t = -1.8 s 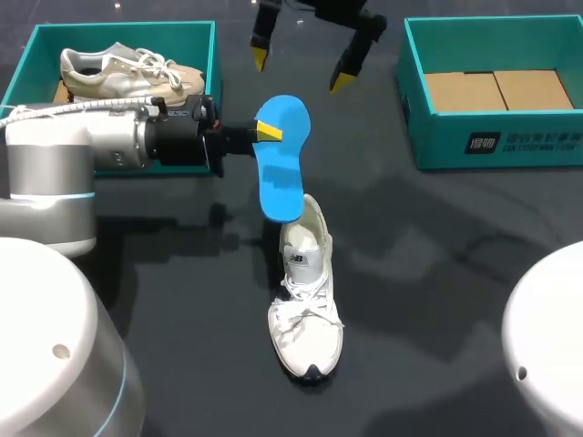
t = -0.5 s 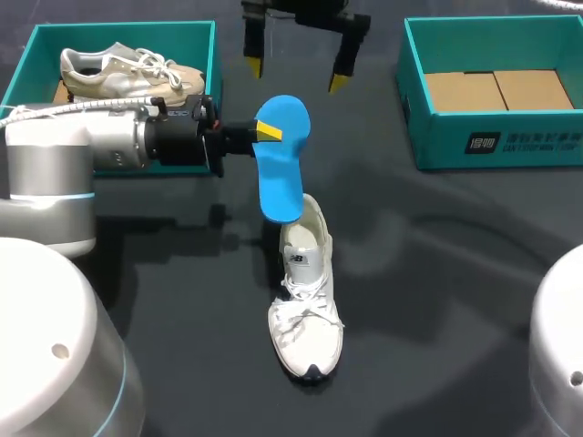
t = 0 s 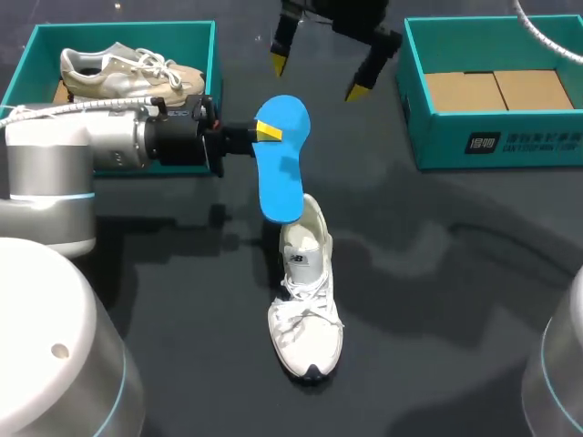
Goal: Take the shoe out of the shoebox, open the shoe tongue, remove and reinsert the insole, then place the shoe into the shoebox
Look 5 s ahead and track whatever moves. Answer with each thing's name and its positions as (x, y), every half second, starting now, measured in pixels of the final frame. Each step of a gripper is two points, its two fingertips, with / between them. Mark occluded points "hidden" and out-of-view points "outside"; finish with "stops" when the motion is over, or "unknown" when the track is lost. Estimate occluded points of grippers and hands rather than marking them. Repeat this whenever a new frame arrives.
black and blue insole: (281, 156) (281, 156) (281, 156) (281, 156) (276, 140) (268, 112) (263, 91) (259, 85) (257, 92) (260, 103) (262, 114)
robot's left gripper: (281, 140)/(281, 137) (281, 139)/(281, 137) (281, 139)/(281, 137) (281, 139)/(281, 137) (278, 128)/(278, 126) (267, 102)/(266, 101) (265, 86)/(264, 87) (260, 92)/(260, 94) (255, 92)/(255, 95) (258, 96)/(258, 100) (259, 117)/(259, 120)
robot's right gripper: (281, 76)/(341, 99) (301, 86)/(354, 118) (318, 96)/(359, 135) (331, 101)/(359, 146) (338, 104)/(353, 152) (338, 106)/(349, 155) stops

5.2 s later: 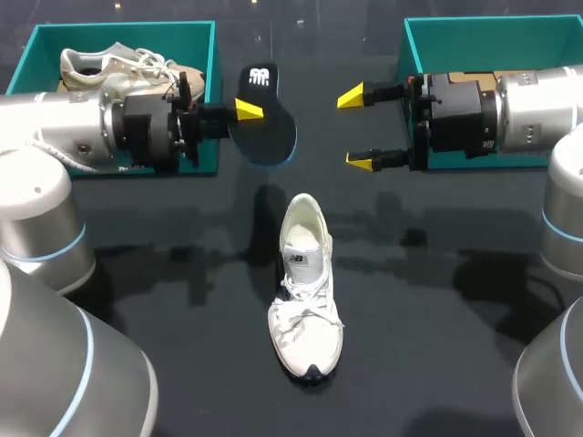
black and blue insole: (263, 118) (271, 126) (281, 128) (282, 131) (285, 130) (290, 127) (295, 128) (297, 128) (307, 125) (312, 125) (321, 118)
robot's left gripper: (262, 117)/(262, 120) (270, 126)/(270, 129) (280, 128)/(280, 131) (281, 133)/(281, 135) (283, 130)/(283, 133) (290, 127)/(290, 130) (295, 127)/(295, 130) (296, 130)/(295, 136) (259, 125)/(253, 166) (250, 123)/(244, 169) (237, 136)/(227, 187)
robot's right gripper: (337, 106)/(345, 155) (337, 106)/(345, 155) (328, 117)/(337, 160) (319, 118)/(331, 158) (299, 125)/(310, 160) (291, 136)/(297, 156) (290, 141)/(292, 152) (290, 146)/(291, 148) (300, 144)/(300, 146) (307, 148)/(307, 150) (317, 139)/(318, 141)

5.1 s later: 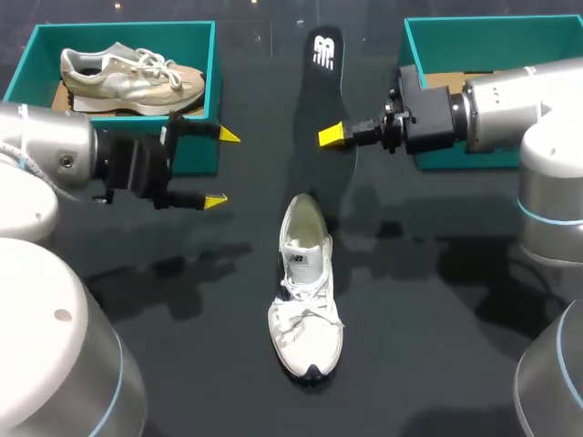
black and blue insole: (323, 117) (327, 115) (329, 114) (332, 113) (328, 126) (320, 140) (313, 145) (305, 147) (306, 151) (309, 153) (312, 155)
robot's left gripper: (236, 143)/(225, 194) (238, 148)/(220, 199) (233, 152)/(219, 200) (236, 161)/(220, 204) (239, 183)/(223, 225) (240, 194)/(229, 236) (250, 209)/(239, 252) (263, 214)/(255, 256) (270, 214)/(261, 255) stops
robot's right gripper: (319, 141)/(319, 142) (322, 140)/(322, 141) (329, 145)/(330, 146) (327, 146)/(328, 146) (320, 160)/(320, 161) (317, 170)/(317, 171) (304, 178)/(304, 179) (299, 181)/(300, 181) (299, 184)/(300, 183) stops

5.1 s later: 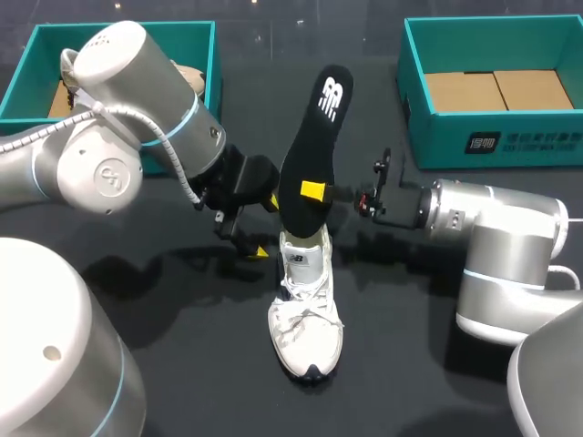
black and blue insole: (312, 156) (311, 165) (312, 177) (312, 188) (309, 196) (306, 204) (302, 205) (302, 202) (303, 201) (305, 204) (307, 214)
robot's right gripper: (301, 188)/(301, 188) (300, 197)/(300, 196) (302, 209)/(302, 209) (303, 224)/(303, 223) (300, 240)/(300, 239) (294, 247)/(294, 247) (292, 244)/(293, 242) (291, 239)/(293, 235) (292, 229)/(293, 224) (293, 215)/(293, 212) (298, 230)/(298, 229)

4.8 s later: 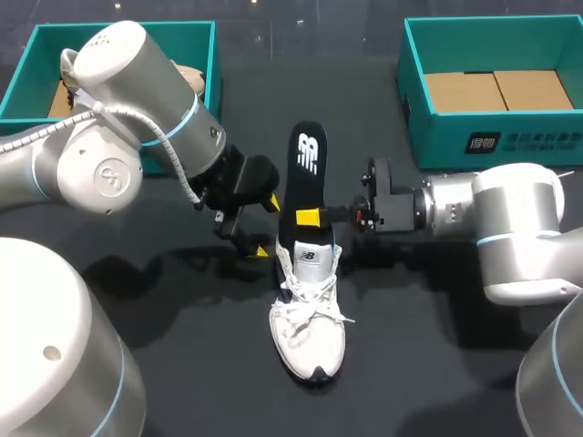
black and blue insole: (305, 206) (309, 227) (306, 230) (304, 235) (305, 245) (305, 251) (306, 263) (305, 273) (304, 275) (306, 288) (306, 288)
robot's right gripper: (296, 219)/(296, 218) (299, 243)/(299, 242) (291, 235)/(291, 229) (290, 216)/(290, 215) (292, 236)/(292, 236) (290, 227)/(290, 221) (293, 218)/(293, 218) (293, 238)/(293, 238) (284, 216)/(285, 212) (291, 233)/(291, 233) (285, 229)/(285, 224)

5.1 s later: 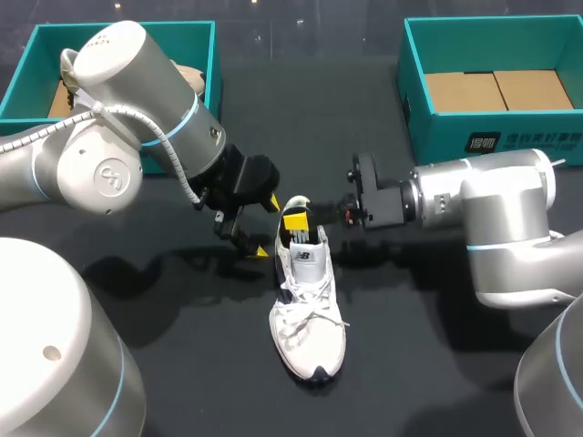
robot's left gripper: (273, 215)/(263, 255) (273, 215)/(263, 255) (273, 215)/(263, 255) (270, 210)/(259, 252) (263, 204)/(251, 246) (237, 189)/(221, 230) (216, 168)/(194, 208) (209, 158)/(183, 197) (194, 143)/(162, 178) (189, 136)/(156, 171) (176, 130)/(141, 163)
robot's right gripper: (284, 224)/(285, 218) (287, 227)/(287, 226) (286, 235)/(287, 233) (284, 225)/(287, 219) (297, 218)/(302, 212) (317, 205)/(326, 201) (325, 195)/(336, 194) (325, 195)/(339, 195) (320, 201)/(321, 201) (308, 208)/(309, 208) (284, 206)/(284, 206)

